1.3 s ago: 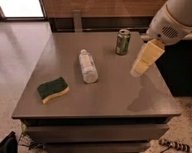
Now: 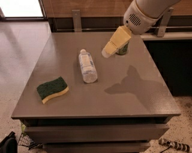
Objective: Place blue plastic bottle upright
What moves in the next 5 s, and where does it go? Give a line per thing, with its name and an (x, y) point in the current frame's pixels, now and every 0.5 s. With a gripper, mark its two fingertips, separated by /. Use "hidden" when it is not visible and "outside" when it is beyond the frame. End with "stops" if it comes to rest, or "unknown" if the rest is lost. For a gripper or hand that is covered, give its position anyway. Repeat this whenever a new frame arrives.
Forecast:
clear plastic bottle with blue label: (88, 67) (88, 67) (88, 67) (88, 67) (88, 67) (88, 67) (88, 67) (88, 66) (90, 65) (92, 65) (92, 63)
robot gripper with yellow fingers: (105, 55)/(136, 32) (93, 49)/(131, 34) (86, 49)/(126, 39) (81, 52)/(122, 46) (76, 56)/(118, 53) (74, 58)/(115, 55) (71, 61)/(112, 56) (72, 63)/(109, 57) (77, 65)/(105, 60) (81, 67)/(101, 63) (83, 67)/(100, 63)

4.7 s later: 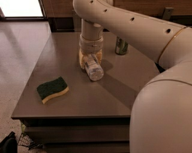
clear plastic bottle with blue label: (92, 64) (92, 63) (93, 62) (97, 53) (101, 44) (100, 36) (97, 32) (92, 34) (89, 36) (86, 39) (86, 43)
robot gripper with yellow fingers: (83, 68)/(99, 64) (83, 67)/(100, 62) (83, 66)/(100, 61) (88, 56)/(104, 52) (92, 47)/(107, 43) (92, 40)/(103, 33) (89, 37)/(98, 30) (86, 41)/(94, 32) (83, 44)/(91, 33) (80, 46)/(90, 35) (79, 50)/(89, 40)

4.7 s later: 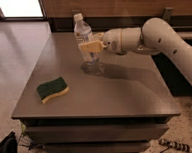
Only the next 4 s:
clear plastic bottle with blue label: (86, 40) (86, 44) (89, 47) (90, 49) stops
robot gripper with yellow fingers: (80, 48)/(89, 37) (80, 51)/(90, 42) (82, 54)/(92, 44) (84, 56)/(94, 46) (85, 57)/(95, 48) (84, 57)/(94, 47) (85, 57)/(95, 47) (85, 60)/(95, 46) (85, 67)/(97, 42)

